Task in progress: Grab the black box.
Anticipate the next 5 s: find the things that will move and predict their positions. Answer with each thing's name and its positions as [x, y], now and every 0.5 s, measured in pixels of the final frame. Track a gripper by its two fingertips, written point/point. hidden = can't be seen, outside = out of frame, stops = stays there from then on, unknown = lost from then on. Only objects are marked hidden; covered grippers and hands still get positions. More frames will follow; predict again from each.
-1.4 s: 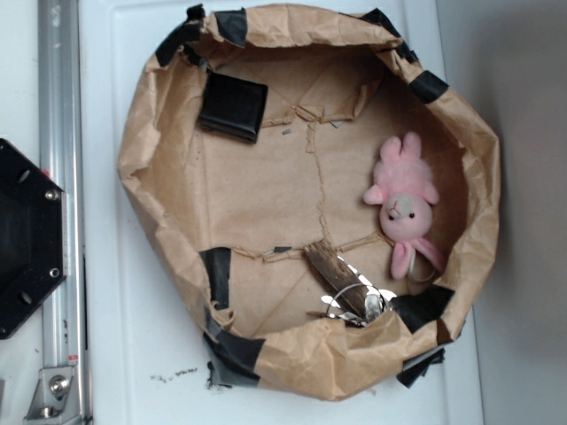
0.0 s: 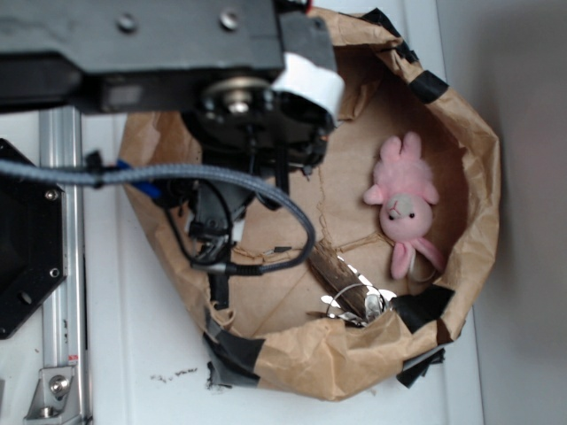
robot gripper: [217, 142]/[292, 151] [221, 123]/[292, 136] [221, 120]/[292, 133] [188, 142]/[255, 159] [179, 122]/[242, 146] [196, 97]/[259, 122] [198, 94]/[264, 117] [196, 97]/[263, 117] [200, 98]/[264, 117] [203, 100]/[263, 115] [227, 85]/[290, 101]

